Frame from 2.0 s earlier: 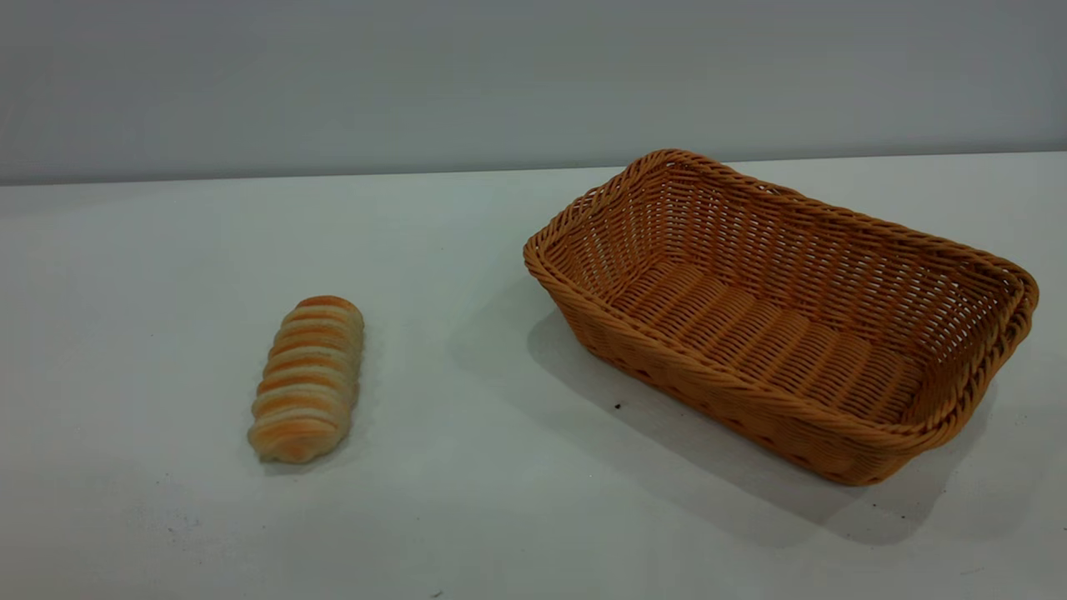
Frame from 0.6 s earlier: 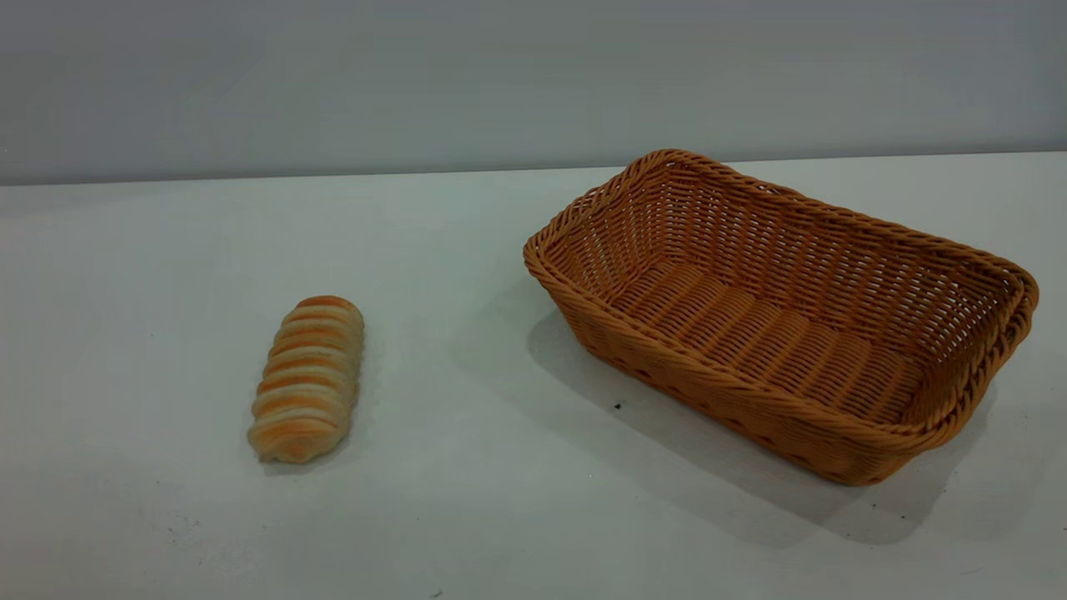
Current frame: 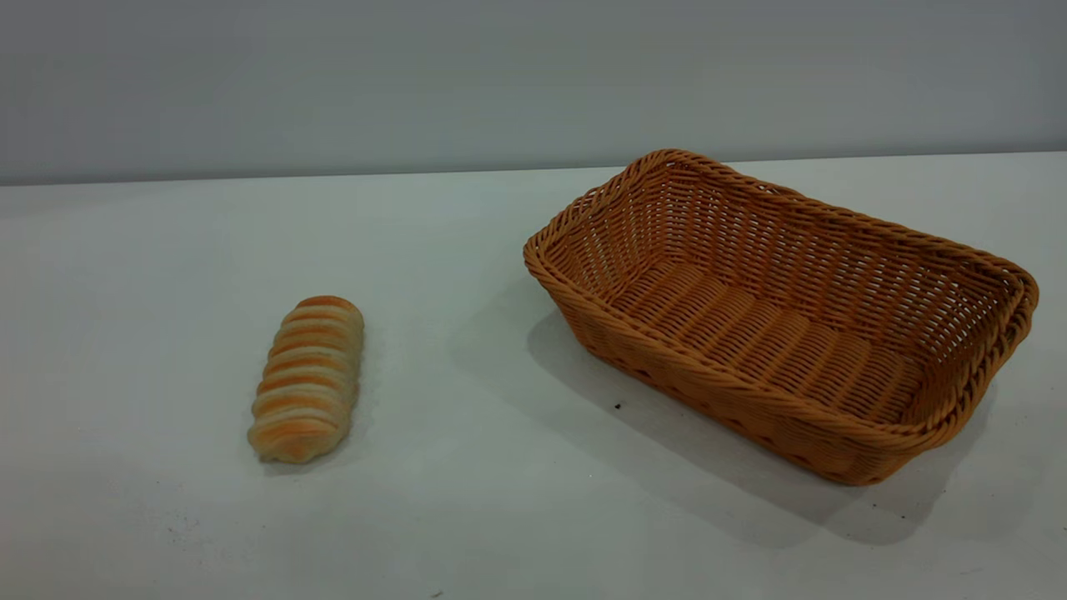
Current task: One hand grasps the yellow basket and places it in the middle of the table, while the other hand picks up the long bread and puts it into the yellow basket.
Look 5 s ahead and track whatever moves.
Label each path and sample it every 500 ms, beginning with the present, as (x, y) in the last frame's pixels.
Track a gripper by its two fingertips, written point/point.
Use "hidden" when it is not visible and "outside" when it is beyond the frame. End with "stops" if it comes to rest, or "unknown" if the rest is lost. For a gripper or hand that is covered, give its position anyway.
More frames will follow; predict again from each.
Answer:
woven wicker basket: (780, 317) (780, 317) (780, 317) (780, 317) (780, 317) (780, 317) (727, 309) (644, 297) (560, 285) (522, 334) (523, 344)
robot's right gripper: outside outside outside (1005, 293)/outside (952, 341)/(1026, 375) (925, 377)/(993, 408) (896, 384)/(941, 408) (904, 388)/(922, 397) (764, 251)/(781, 257) (686, 356)/(704, 359) (680, 336)/(697, 338)

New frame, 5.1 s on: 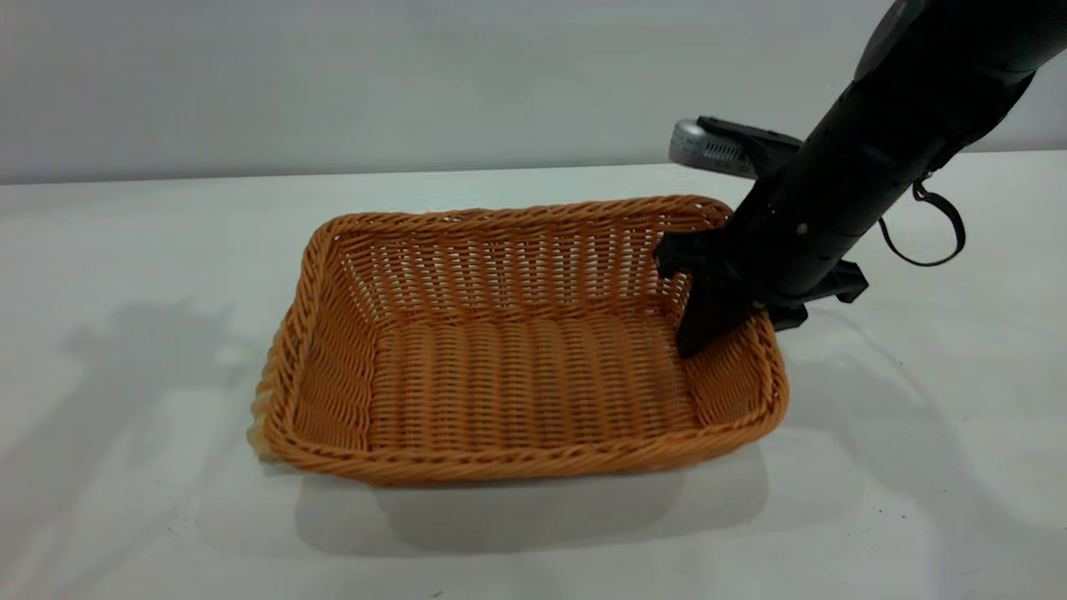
woven wicker basket: (523, 342) (549, 345) (584, 345) (584, 337) (603, 332) (629, 329) (645, 327) stops
robot's left gripper: outside outside outside outside outside outside outside (132, 115)/(175, 123) (195, 242)/(234, 245) (279, 287)/(311, 286) (292, 349)/(314, 348)
robot's right gripper: (685, 346)/(702, 347) (714, 355)/(731, 356) (698, 341)/(759, 344) (690, 268)/(751, 270) (776, 290)/(839, 280) outside outside outside outside outside outside

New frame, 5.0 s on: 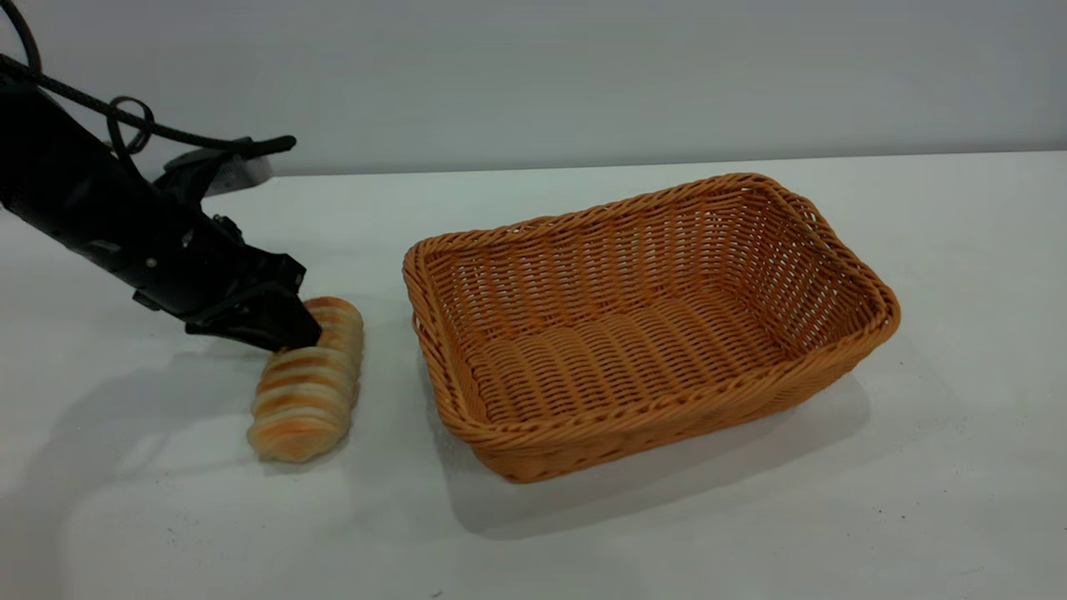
long striped bread: (307, 378) (294, 312) (352, 249) (474, 236) (597, 223) (596, 286) (595, 333) stops
robot's left gripper: (290, 347)/(316, 346) (293, 317)/(295, 317) (309, 123)/(311, 123) (483, 102)/(484, 102) (611, 171)/(612, 172) (615, 194)/(631, 201) (603, 61)/(638, 73) outside outside outside outside

